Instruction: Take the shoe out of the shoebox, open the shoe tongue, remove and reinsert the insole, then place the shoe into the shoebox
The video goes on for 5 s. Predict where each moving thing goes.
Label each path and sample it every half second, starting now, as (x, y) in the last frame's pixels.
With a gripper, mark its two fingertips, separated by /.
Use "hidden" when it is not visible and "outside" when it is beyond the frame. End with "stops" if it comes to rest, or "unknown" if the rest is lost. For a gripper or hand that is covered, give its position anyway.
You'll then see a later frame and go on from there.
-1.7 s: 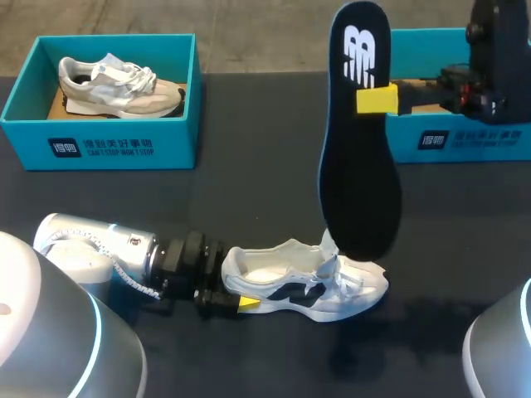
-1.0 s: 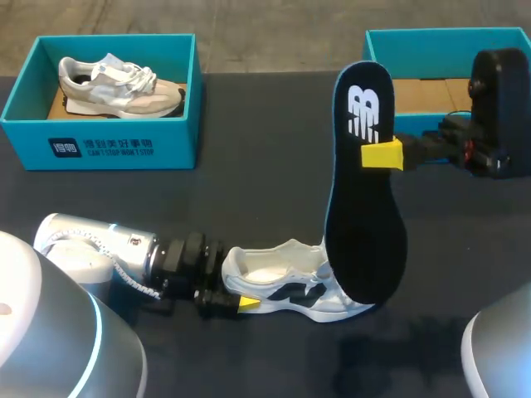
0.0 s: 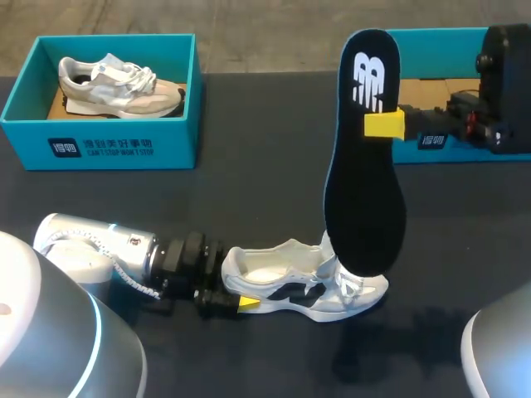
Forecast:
black and blue insole: (366, 158) (369, 155) (373, 152) stops
robot's left gripper: (264, 268)/(259, 301) (264, 268)/(259, 301) (264, 267)/(259, 301) (263, 267)/(257, 303) (250, 264)/(244, 301) (225, 262)/(215, 299) (204, 251)/(193, 288) (203, 243)/(191, 281) (226, 228)/(217, 268) (253, 221)/(247, 263) (270, 220)/(265, 261)
robot's right gripper: (364, 126)/(364, 126) (367, 108)/(367, 108) (374, 120)/(374, 120) stops

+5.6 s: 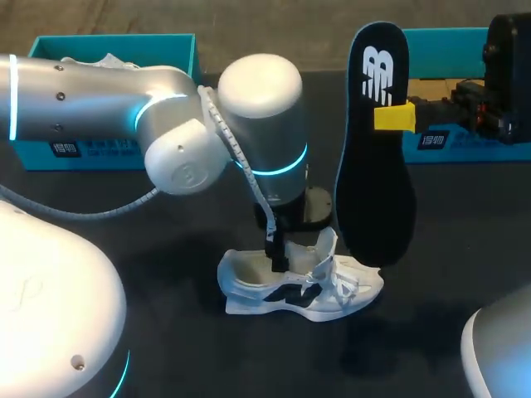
white sneaker: (300, 284) (300, 284) (298, 283) (276, 277) (254, 272) (234, 280) (219, 298) (228, 314) (241, 318) (246, 316) (248, 316)
robot's left gripper: (285, 232)/(283, 269) (288, 247)/(288, 259) (287, 255)/(287, 257) (275, 248)/(273, 250) (253, 244)/(251, 245) (240, 255)/(237, 255) (230, 271)/(228, 271) (238, 287)/(236, 287) (255, 293)/(253, 293) (284, 286)/(262, 288) (297, 244)/(252, 257)

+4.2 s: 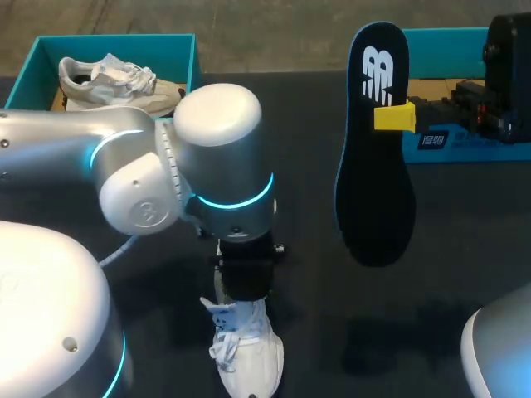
black and blue insole: (376, 149) (376, 149) (376, 149) (376, 149) (376, 149) (376, 149) (375, 145) (366, 131) (357, 116) (349, 119) (335, 132)
robot's left gripper: (262, 294)/(260, 294) (297, 270)/(261, 276) (284, 226)/(241, 243) (244, 197)/(212, 224) (230, 165)/(216, 196) (236, 141)/(237, 176) (237, 132)/(239, 167) stops
robot's right gripper: (374, 120)/(374, 120) (374, 120)/(374, 120) (374, 120)/(374, 120) (374, 120)/(374, 120) (374, 120)/(374, 120) (374, 120)/(374, 120) (379, 120)/(379, 120) (361, 92)/(360, 93) (350, 78)/(349, 79) (342, 88)/(341, 89) (332, 95)/(332, 96)

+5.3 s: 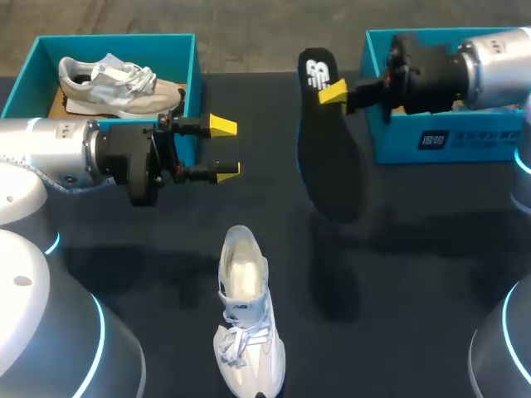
black and blue insole: (327, 139) (300, 132) (291, 132) (285, 136) (285, 136) (285, 136) (285, 136) (287, 133) (280, 133) (258, 135) (232, 131)
robot's left gripper: (236, 131)/(239, 166) (236, 131)/(239, 167) (239, 131)/(243, 167) (259, 129)/(261, 164) (276, 136)/(277, 154) (283, 132)/(283, 147) (289, 133)/(289, 141) (291, 137)/(291, 139) (286, 134)/(286, 136) (261, 134)/(261, 137) (237, 127)/(237, 131)
robot's right gripper: (319, 100)/(319, 101) (289, 94)/(289, 95) (283, 96)/(283, 97) (278, 99)/(278, 101) (278, 99)/(278, 100) (278, 99)/(278, 100) (278, 99)/(278, 100) (278, 99)/(278, 100) (275, 85)/(280, 113) (280, 102)/(285, 141) (283, 113)/(288, 150)

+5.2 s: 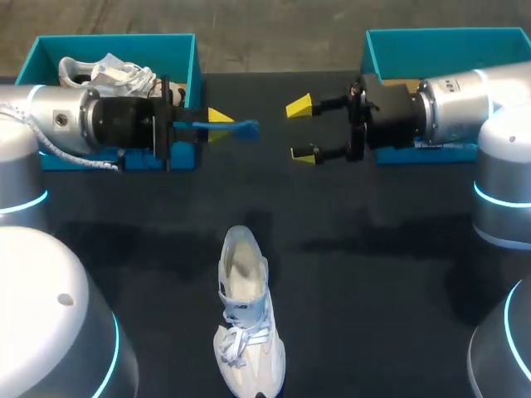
black and blue insole: (222, 128) (224, 121) (223, 115) (227, 120) (231, 127) (236, 135) (246, 144) (257, 153) (265, 157) (271, 160) (273, 161)
robot's left gripper: (233, 123)/(233, 127) (226, 119)/(227, 123) (226, 115)/(226, 118) (220, 102)/(220, 105) (228, 116)/(228, 117) (236, 117)/(235, 117) (250, 127)/(249, 126) (258, 133)/(257, 131) (265, 135)/(264, 134) (271, 137)/(271, 135) (273, 139)/(273, 137)
robot's right gripper: (287, 115)/(292, 152) (303, 119)/(306, 155) (305, 119)/(307, 155) (319, 123)/(325, 156) (322, 117)/(331, 149) (323, 121)/(337, 149) (319, 112)/(343, 137) (308, 101)/(345, 119) (282, 96)/(333, 102) (250, 107)/(305, 100) (241, 114)/(298, 100)

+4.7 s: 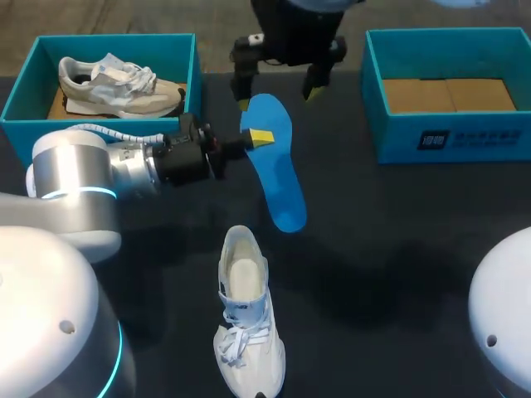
black and blue insole: (273, 161) (274, 160) (275, 160) (275, 159) (274, 159) (271, 156) (264, 150) (249, 136) (232, 119) (220, 111) (218, 116)
robot's left gripper: (273, 139)/(272, 137) (273, 137)/(273, 136) (274, 137)/(273, 135) (275, 136)/(275, 134) (273, 136)/(273, 134) (271, 134)/(271, 132) (265, 129)/(265, 127) (250, 123)/(250, 122) (233, 118)/(232, 119) (222, 115)/(221, 118) (219, 116)/(218, 120)
robot's right gripper: (244, 107)/(300, 97) (239, 114)/(295, 99) (230, 110)/(288, 100) (249, 97)/(307, 100) (270, 94)/(322, 111) (284, 94)/(327, 121) (296, 97)/(326, 132) (311, 98)/(324, 139) (316, 101)/(321, 143) stops

